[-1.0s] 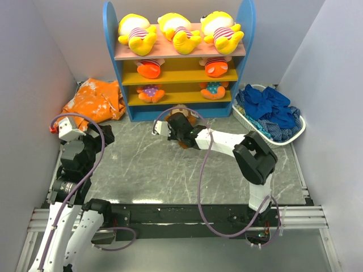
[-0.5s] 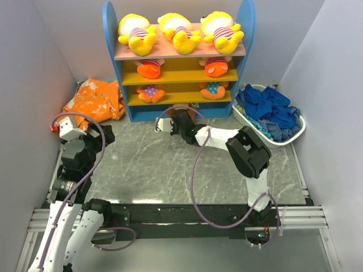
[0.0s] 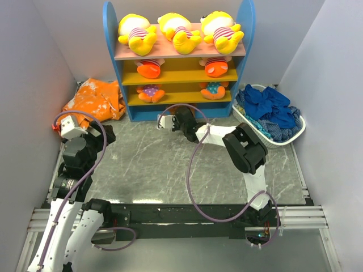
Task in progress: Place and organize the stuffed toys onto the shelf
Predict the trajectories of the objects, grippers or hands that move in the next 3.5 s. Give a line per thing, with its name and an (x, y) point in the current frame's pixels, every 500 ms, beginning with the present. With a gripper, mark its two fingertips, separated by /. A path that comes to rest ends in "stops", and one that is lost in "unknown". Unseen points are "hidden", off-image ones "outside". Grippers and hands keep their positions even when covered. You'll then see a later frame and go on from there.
robot's left gripper: (92, 136)/(110, 126) (92, 136)/(110, 126) (92, 136)/(110, 126) (93, 136)/(110, 126) (96, 134)/(114, 126) (121, 130)/(137, 132) (138, 135)/(149, 144) (139, 135)/(150, 145)
robot's right gripper: (184, 116)/(184, 116) (184, 113)/(184, 111) (184, 111)/(184, 108) (184, 114)/(185, 107) (183, 119)/(187, 112) (183, 137)/(201, 127) (205, 140)/(221, 138) (208, 139)/(224, 140)

